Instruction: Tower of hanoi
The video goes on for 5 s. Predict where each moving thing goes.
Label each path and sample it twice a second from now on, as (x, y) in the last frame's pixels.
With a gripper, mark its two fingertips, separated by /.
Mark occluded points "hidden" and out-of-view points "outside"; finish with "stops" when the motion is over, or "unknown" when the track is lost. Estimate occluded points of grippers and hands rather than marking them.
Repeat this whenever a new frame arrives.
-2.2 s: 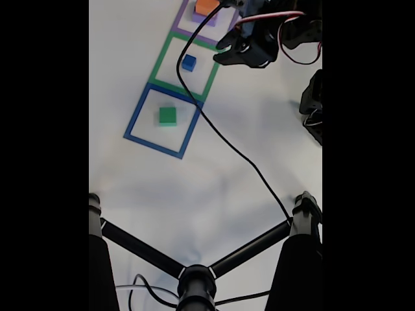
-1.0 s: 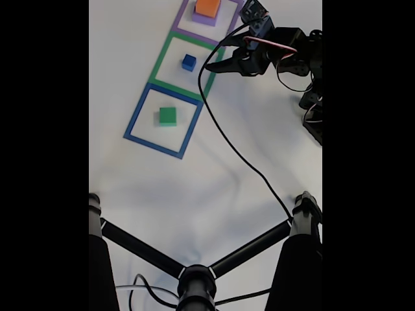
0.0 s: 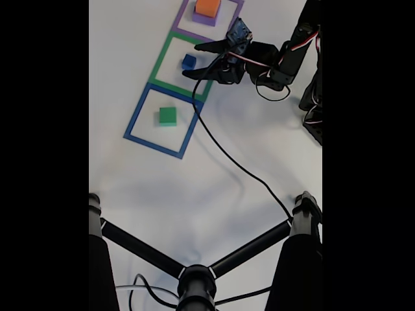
small blue cube: (189, 63) (189, 63) (189, 62) (193, 61) (209, 58) (249, 56) (231, 72) (191, 95) (170, 105) (164, 107) (164, 109)
black robot gripper: (195, 47)/(183, 73) (191, 54)/(180, 79) (188, 54)/(182, 68) (192, 54)/(185, 68) (207, 50)/(202, 66) (246, 47)/(242, 67) (227, 63)/(224, 82) (188, 86)/(185, 104) (166, 97)/(165, 113) (159, 99)/(158, 116) (160, 101)/(160, 118)

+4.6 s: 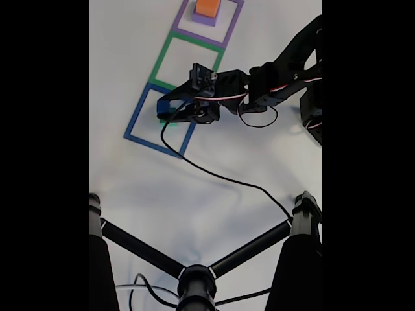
black robot gripper: (159, 100)/(158, 116) (161, 102)/(160, 118) (162, 105)/(161, 126) (161, 97)/(160, 120) (156, 62)/(154, 73) outside (244, 0)/(234, 2) (220, 0)/(209, 7) (216, 0)/(205, 13) (205, 0)/(193, 15) (204, 0)/(192, 14)

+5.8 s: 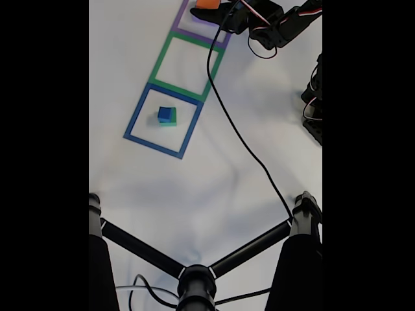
orange block: (207, 5) (208, 1) (205, 0) (204, 5) (209, 18) (214, 30) (203, 54) (199, 63) (194, 64) stops
black robot gripper: (202, 0)/(191, 11) (203, 0)/(195, 5) (200, 0)/(193, 5) (201, 3)/(194, 11) (208, 11)/(200, 25) (215, 19)/(206, 40) (206, 42)/(194, 65) (201, 50)/(190, 72) (196, 52)/(185, 74) (194, 51)/(183, 79) (193, 30)/(182, 52)

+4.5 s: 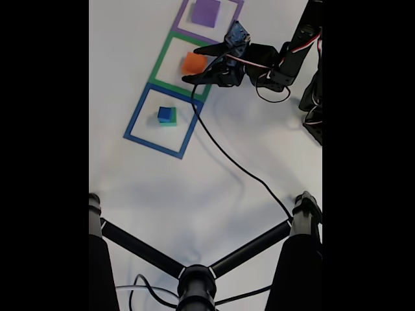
black robot gripper: (194, 51)/(183, 79) (193, 30)/(182, 52) (231, 56)/(230, 65) (226, 68)/(226, 81) (197, 79)/(198, 111) (191, 81)/(190, 115) (177, 82)/(176, 115) (168, 86)/(167, 118) (165, 92)/(165, 125) (161, 99)/(162, 132) (163, 100)/(163, 129)

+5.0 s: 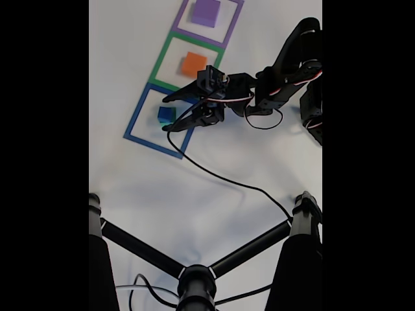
small blue cube: (165, 115) (165, 113) (165, 111) (158, 107) (158, 87) (209, 23) hidden hidden hidden (209, 3) (208, 6)
black robot gripper: (163, 100)/(163, 129) (163, 104)/(162, 121) (163, 103)/(162, 118) (156, 98)/(154, 114) (156, 77)/(154, 94) (209, 14)/(201, 29) outside outside (213, 0)/(206, 2) (209, 0)/(202, 5) (207, 0)/(193, 12)

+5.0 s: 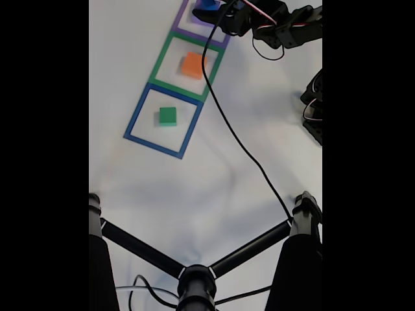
green block: (168, 117) (168, 117) (168, 117) (168, 117) (168, 117) (168, 117) (168, 117) (168, 117) (169, 113) (171, 99) (172, 91)
black robot gripper: (207, 0)/(193, 12) (218, 11)/(211, 21) (200, 53)/(198, 61) (193, 78)/(191, 99) (185, 82)/(183, 118) (170, 86)/(169, 122) (163, 95)/(164, 133) (166, 100)/(166, 133) (163, 102)/(161, 122) (165, 88)/(163, 108) (167, 79)/(164, 100)

